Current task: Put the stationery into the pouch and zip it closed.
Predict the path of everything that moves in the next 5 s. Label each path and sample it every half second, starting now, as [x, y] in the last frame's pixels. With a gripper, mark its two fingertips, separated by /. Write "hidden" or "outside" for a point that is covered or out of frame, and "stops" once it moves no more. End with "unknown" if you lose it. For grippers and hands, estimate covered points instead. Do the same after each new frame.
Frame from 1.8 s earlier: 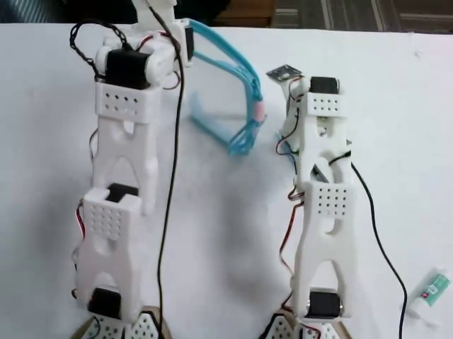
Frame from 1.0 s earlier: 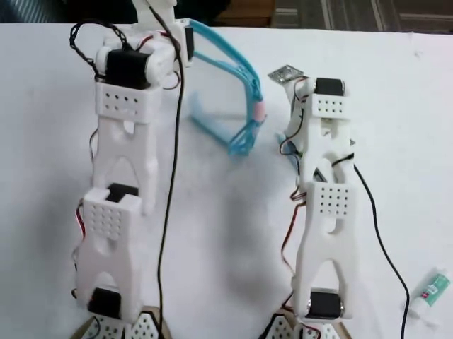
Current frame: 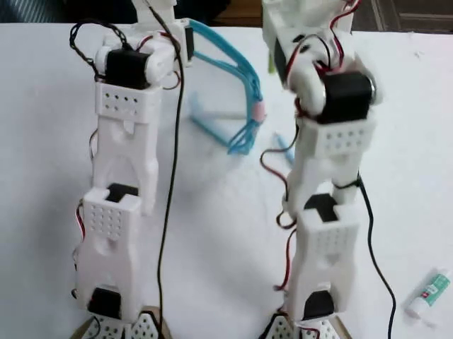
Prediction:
green pen: [272, 47] hidden [226, 41] [224, 41] [224, 60] [224, 84] [224, 107] stops
right gripper: [275, 47]/[283, 42] [239, 28]/[248, 24] [225, 43]/[235, 38] [219, 44]/[232, 39] [239, 73]/[255, 66] [264, 111]/[285, 101] [290, 150]/[314, 136] [288, 161]/[304, 152] [290, 123]/[300, 117] [276, 70]/[285, 64] [251, 21]/[260, 16]

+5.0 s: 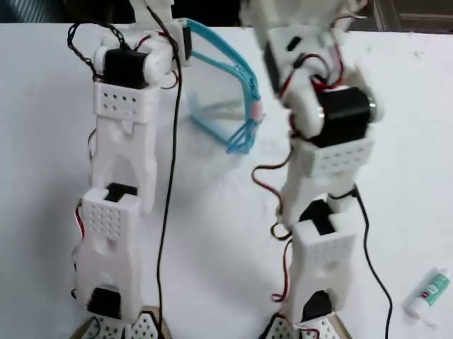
light blue pen: hidden [213, 30] [220, 30] [222, 96] [222, 112] stops
right gripper: [251, 21]/[260, 16] [219, 32]/[229, 27] [216, 36]/[227, 32] [214, 32]/[241, 27] [283, 37]/[310, 31] [340, 113]/[364, 107] [360, 175]/[383, 169] [342, 187]/[364, 178] [346, 183]/[360, 179] [341, 164]/[352, 160] [298, 102]/[309, 99]

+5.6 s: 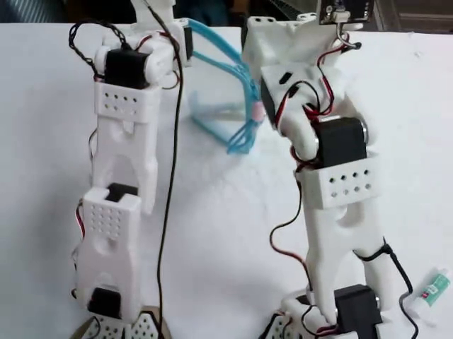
pink eraser: hidden [346, 189] [346, 189] [346, 189] [346, 189] [345, 192] [343, 194] [342, 194] [345, 183] [354, 152] [308, 75]
right gripper: [246, 28]/[257, 25] [324, 117]/[346, 118] [351, 158]/[378, 163] [344, 169]/[371, 177] [340, 177]/[365, 185] [349, 172]/[371, 179] [347, 174]/[376, 183] [340, 182]/[372, 193] [340, 176]/[363, 184] [348, 145]/[366, 151] [295, 71]/[318, 76]

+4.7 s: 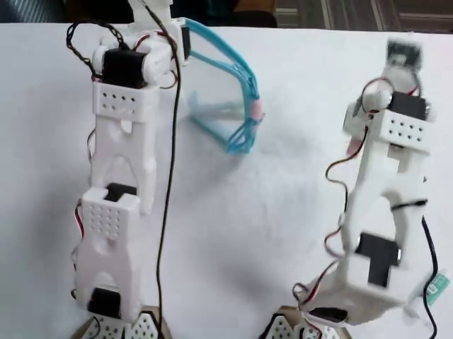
pink eraser: [357, 140] [274, 32] [228, 20] [225, 26] [219, 47] [206, 97] [203, 107] stops
right gripper: [351, 133]/[368, 137] [258, 30]/[284, 35] [214, 15]/[240, 19] [213, 24]/[237, 27] [218, 30]/[243, 32] [234, 40]/[260, 41] [419, 155]/[442, 162] outside [435, 290]/[452, 314] [431, 288]/[447, 310] [425, 286]/[442, 305]

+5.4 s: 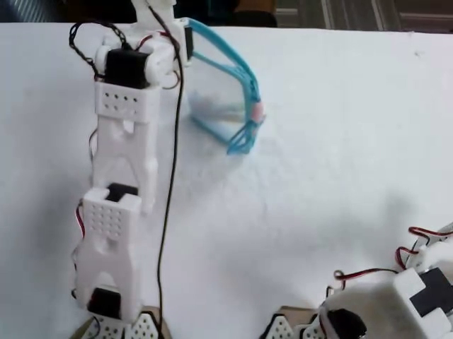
green and white glue stick: hidden hidden hidden [375, 72] [305, 41] [234, 10] [223, 27] [211, 44] [200, 73] [202, 78] [202, 78]
right gripper: [420, 284]/[437, 301] [403, 212]/[420, 226] [385, 141]/[403, 150] [367, 69]/[386, 75] [294, 39]/[316, 40] [222, 8]/[246, 6] [211, 25]/[235, 22] [200, 42]/[223, 39] [205, 49]/[237, 38] [217, 52]/[251, 42] [318, 112]/[348, 112]

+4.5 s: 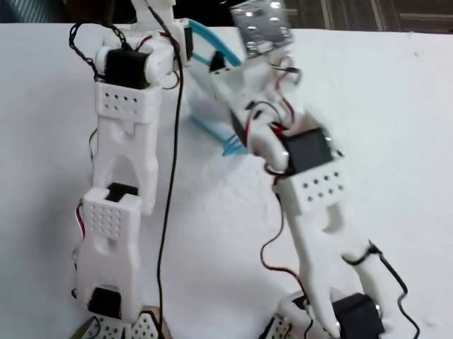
clear pouch with blue zipper: [218, 88] [218, 88] [218, 88] [218, 88] [218, 88] [218, 88] [218, 88] [218, 88] [218, 88] [219, 86] [227, 86]
green and white glue stick: [202, 78] [202, 78] [202, 78] [202, 78] [202, 78] [202, 78] [202, 78] [202, 78] [202, 78] [202, 78] [213, 78]
left gripper: [170, 47]/[178, 44] [170, 47]/[178, 44] [170, 47]/[178, 44] [170, 47]/[178, 44] [170, 47]/[178, 44] [170, 47]/[178, 44] [170, 47]/[178, 44] [169, 47]/[178, 44] [170, 47]/[178, 44] [170, 47]/[178, 44] [185, 48]/[193, 45]
right gripper: [217, 52]/[251, 42] [318, 112]/[348, 112] [343, 158]/[372, 159] [277, 164]/[305, 157] [248, 146]/[276, 138] [244, 140]/[270, 132] [241, 132]/[262, 124] [252, 126]/[265, 123] [265, 110]/[277, 108] [290, 61]/[309, 51] [273, 18]/[289, 10]

